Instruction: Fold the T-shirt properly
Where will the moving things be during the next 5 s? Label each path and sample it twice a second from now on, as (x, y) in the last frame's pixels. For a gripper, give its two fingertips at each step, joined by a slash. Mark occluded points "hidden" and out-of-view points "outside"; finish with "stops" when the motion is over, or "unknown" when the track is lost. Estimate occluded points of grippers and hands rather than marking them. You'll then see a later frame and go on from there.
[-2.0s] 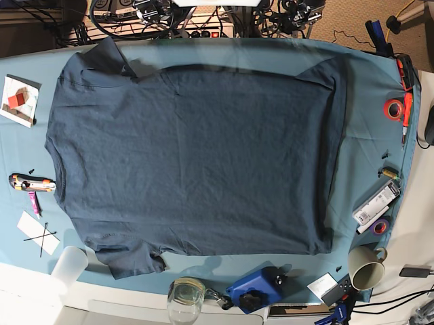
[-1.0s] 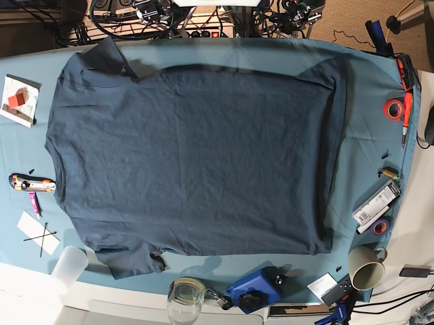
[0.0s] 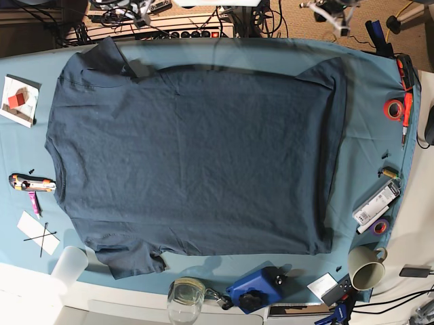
robot's left gripper: (321, 21)/(320, 21) (342, 7)/(342, 7) (364, 44)/(363, 44) (362, 51)/(362, 50) (363, 51)/(362, 51) (363, 51)/(362, 51) (363, 57)/(363, 56) (364, 65)/(364, 65) (381, 85)/(370, 86) (362, 85)/(351, 87) (347, 80)/(337, 81)
robot's right gripper: outside outside (110, 17)/(110, 17) (113, 27)/(96, 35) (110, 37)/(95, 40) (92, 43)/(79, 43) (97, 56)/(84, 56) (109, 57)/(96, 58) stops

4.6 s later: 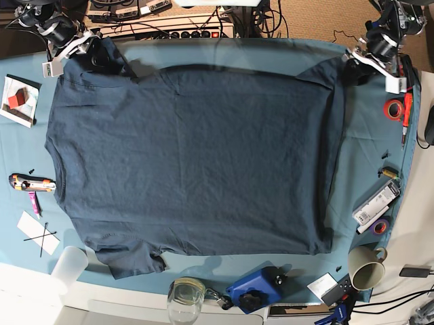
dark blue T-shirt: (191, 160) (191, 160) (191, 160) (191, 160) (191, 160) (191, 160) (191, 160) (194, 156) (202, 146) (206, 142) (206, 147)
robot's left gripper: (356, 84)/(345, 86) (347, 80)/(337, 81) (350, 85)/(340, 85) (359, 84)/(347, 84) (352, 79)/(341, 80) (342, 77)/(332, 79) (329, 87)/(322, 89) (336, 80)/(335, 80) (357, 63)/(356, 63) (361, 60)/(361, 61) (366, 71)/(365, 71)
robot's right gripper: (111, 55)/(98, 56) (111, 54)/(98, 55) (111, 54)/(98, 55) (111, 53)/(98, 55) (111, 53)/(98, 54) (111, 54)/(98, 55) (109, 53)/(101, 54) (98, 49)/(97, 49) (88, 33)/(88, 33) (87, 42)/(87, 42) (82, 60)/(82, 60)

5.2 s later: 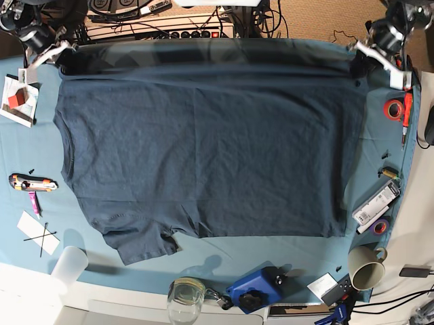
dark blue T-shirt: (206, 150) (205, 157) (205, 164) (204, 170) (203, 173) (202, 175) (201, 176) stops
robot's left gripper: (360, 81)/(359, 81) (375, 102)/(374, 102) (370, 118)/(369, 118) (359, 144)/(358, 144) (361, 162)/(359, 162) (355, 180)/(354, 180) (355, 183)/(354, 183) (354, 184)/(353, 184) (354, 198)/(340, 198) (372, 172)/(360, 174) (379, 129)/(365, 128)
robot's right gripper: (79, 68)/(78, 68) (69, 88)/(69, 88) (78, 100)/(78, 100) (74, 123)/(73, 123) (82, 144)/(81, 144) (89, 160)/(88, 160) (85, 163)/(85, 163) (84, 169)/(83, 169) (86, 173)/(79, 172) (59, 174)/(53, 173) (69, 136)/(55, 134)

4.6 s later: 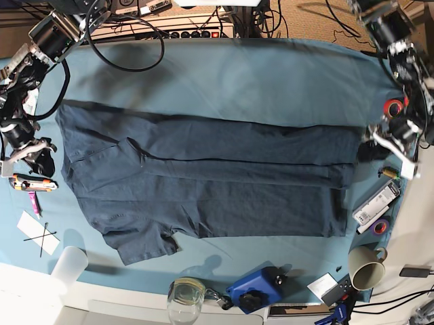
robot's left gripper: (375, 162)/(363, 163) (378, 126)/(364, 125) (376, 125)/(362, 124) (377, 132)/(363, 131) (358, 138)/(347, 140) (344, 146)/(335, 150) (343, 145)/(336, 148) (375, 157)/(361, 158) (356, 156)/(339, 156) (363, 152)/(345, 153) (349, 143)/(332, 145)
robot's right gripper: (57, 170)/(50, 168) (67, 134)/(53, 131) (76, 126)/(66, 120) (83, 125)/(76, 119) (86, 123)/(78, 117) (86, 123)/(79, 117) (86, 117)/(84, 115) stops

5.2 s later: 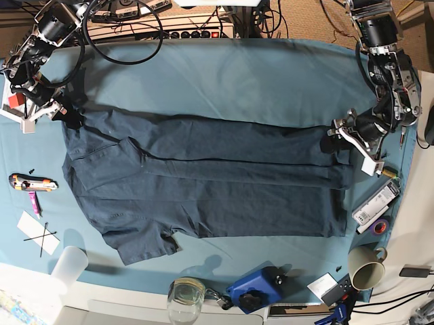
dark blue T-shirt: (199, 179) (199, 178) (199, 169) (198, 155) (199, 140) (199, 134) stops
robot's left gripper: (337, 145)/(323, 146) (333, 144)/(332, 144) (330, 137)/(329, 137) (331, 118)/(330, 117) (340, 92)/(339, 92) (344, 89)/(330, 87) (369, 97)/(353, 96) (369, 133)/(352, 132) (349, 147)/(332, 143) stops
robot's right gripper: (87, 117)/(85, 115) (87, 115)/(87, 115) (86, 116)/(85, 116) (69, 108)/(68, 107) (65, 86)/(64, 86) (64, 87)/(59, 85) (50, 97)/(46, 96) (41, 136)/(36, 135) (62, 177)/(51, 177) (90, 176)/(80, 175) (93, 159)/(92, 159)

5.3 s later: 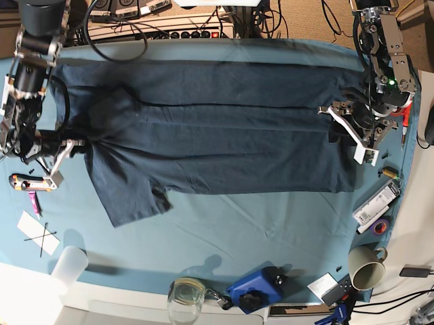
robot's left gripper: (349, 146)/(332, 143) (349, 146)/(332, 143) (348, 144)/(331, 141) (348, 145)/(331, 142) (348, 145)/(331, 142) (348, 146)/(331, 143) (348, 147)/(331, 144) (348, 147)/(331, 144) (346, 168)/(329, 164) (353, 190)/(339, 189) (339, 184)/(327, 184)
robot's right gripper: (90, 141)/(89, 141) (69, 136)/(68, 136) (63, 150)/(54, 152) (74, 181)/(66, 181) (113, 185)/(105, 184) (119, 183)/(112, 182) (100, 183)/(91, 182) (123, 181)/(115, 180) (131, 174)/(124, 173) (121, 174)/(114, 173) (117, 174)/(112, 173)

